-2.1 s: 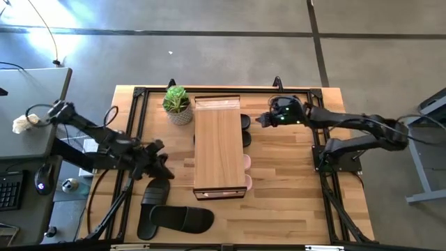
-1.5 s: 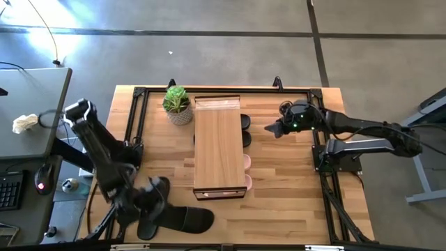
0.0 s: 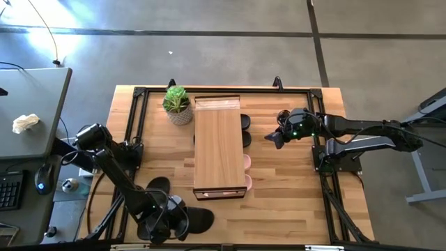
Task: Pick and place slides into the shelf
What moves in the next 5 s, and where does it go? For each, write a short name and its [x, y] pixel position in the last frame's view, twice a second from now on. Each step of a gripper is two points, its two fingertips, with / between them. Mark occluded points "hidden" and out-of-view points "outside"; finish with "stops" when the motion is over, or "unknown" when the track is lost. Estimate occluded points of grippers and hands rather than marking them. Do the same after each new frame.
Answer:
black slide sandal: [182, 219] [180, 222] [162, 233] [162, 205] [172, 183] [180, 164] [184, 157] [187, 153] stops
robot's left gripper: [185, 224]/[190, 229] [185, 229]/[186, 230] [165, 243]/[165, 243] [160, 220]/[160, 220] [168, 187]/[168, 187] [175, 179]/[175, 179] [181, 168]/[181, 168] [185, 167]/[185, 167] stops
robot's right gripper: [265, 137]/[265, 137] [265, 137]/[265, 137] [265, 137]/[265, 137] [257, 132]/[257, 132] [240, 130]/[239, 128] [207, 118]/[206, 116] [198, 139]/[197, 136] [195, 143]/[194, 139] [195, 146]/[194, 143] [195, 144]/[195, 140] [194, 149]/[193, 144]

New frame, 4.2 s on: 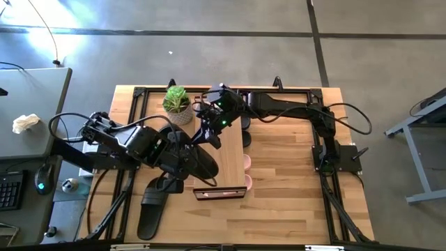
black slide sandal: [188, 151] [188, 152] [188, 153] [187, 153] [188, 155] [189, 151] [187, 151] [193, 128] [199, 104] [216, 91] [241, 85]
robot's left gripper: [188, 166]/[188, 166] [188, 166]/[188, 166] [188, 166]/[188, 166] [188, 166]/[188, 166] [188, 165]/[188, 165] [188, 165]/[188, 165] [188, 164]/[188, 164] [189, 164]/[189, 170] [186, 151]/[187, 160] [177, 117]/[183, 123] [201, 125]/[205, 131]
robot's right gripper: [194, 145]/[194, 141] [196, 146]/[195, 142] [193, 149]/[191, 144] [193, 149]/[192, 144] [196, 150]/[195, 145] [195, 147]/[194, 144] [191, 147]/[191, 145] [191, 143]/[191, 142] [200, 109]/[200, 107] [230, 74]/[230, 72] [253, 84]/[253, 82]

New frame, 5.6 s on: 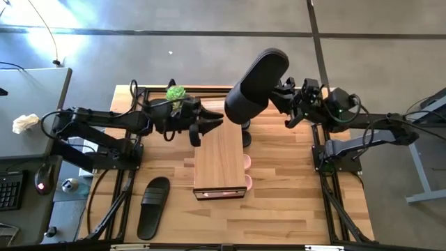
black slide sandal: [256, 86] [252, 87] [247, 87] [241, 92] [229, 110] [217, 129] [215, 144] [218, 147] stops
robot's left gripper: [224, 117]/[224, 122] [226, 117]/[226, 122] [227, 114]/[227, 118] [227, 114]/[227, 115] [214, 124]/[214, 125] [189, 138]/[189, 139] [187, 146]/[188, 146] [193, 148]/[193, 148] [194, 148]/[195, 148] [191, 146]/[194, 147] [189, 145]/[194, 147]
robot's right gripper: [267, 90]/[267, 88] [260, 90]/[260, 88] [255, 91]/[255, 90] [255, 92]/[255, 89] [269, 96]/[269, 92] [280, 104]/[280, 100] [277, 116]/[277, 113] [277, 120]/[277, 117] stops

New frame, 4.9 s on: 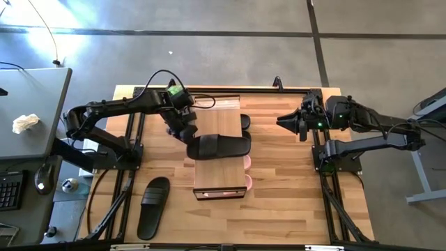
black slide sandal: [153, 208] [153, 208] [153, 208] [153, 208] [153, 208] [153, 208] [153, 208] [153, 208] [151, 211] [148, 211] [172, 180]
robot's left gripper: [190, 145]/[195, 147] [184, 144]/[189, 146] [163, 153]/[166, 157] [149, 176]/[150, 183] [156, 182]/[157, 187] [155, 184]/[156, 189] [154, 186]/[154, 193] [152, 188]/[152, 195] [152, 197]/[152, 200] [147, 203]/[147, 203] [152, 188]/[152, 188]
robot's right gripper: [277, 122]/[278, 119] [277, 123]/[278, 120] [277, 124]/[278, 120] [274, 127]/[275, 124] [267, 133]/[269, 130] stops

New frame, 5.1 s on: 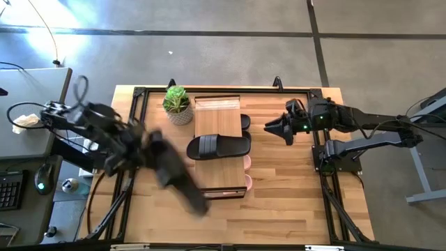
black slide sandal: [177, 174] [197, 111] [211, 100] [212, 101] [214, 105] [214, 104] [215, 101] [221, 92] [228, 83] [241, 94] [236, 134]
robot's left gripper: [158, 171]/[158, 171] [186, 114]/[186, 114] [199, 110]/[199, 110] [200, 111]/[200, 111] [200, 112]/[200, 112] [200, 112]/[200, 112] [200, 112]/[200, 112] [202, 112]/[203, 115] [197, 105]/[198, 117] [189, 101]/[192, 114] [189, 107]/[192, 118]
robot's right gripper: [265, 129]/[266, 126] [263, 108]/[264, 103] [252, 108]/[253, 103] [253, 106]/[254, 100] [257, 109]/[256, 103] [254, 114]/[252, 104] [250, 106]/[249, 98] [244, 102]/[244, 100] [254, 90]/[254, 89] [271, 100]/[271, 99] [266, 127]/[266, 127]

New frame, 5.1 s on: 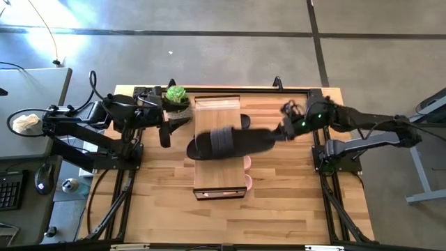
black slide sandal: [234, 143] [224, 158] [214, 172] [216, 173] [218, 173] stops
robot's left gripper: [189, 107]/[191, 118] [188, 105]/[191, 116] [188, 107]/[191, 118] [188, 109]/[191, 120] [188, 110]/[191, 121] [188, 110]/[191, 121] [188, 111]/[190, 121] [188, 111]/[190, 121] [188, 111]/[191, 121] [192, 113]/[195, 123] [195, 115]/[198, 125]
robot's right gripper: [264, 136]/[264, 136] [253, 161]/[254, 161] [240, 168]/[241, 168] [240, 169]/[241, 169] [242, 169]/[244, 170] [245, 171]/[248, 171] [246, 166]/[253, 167] [252, 157]/[259, 157] [258, 130]/[261, 127] [247, 128]/[247, 128] [245, 138]/[245, 138]

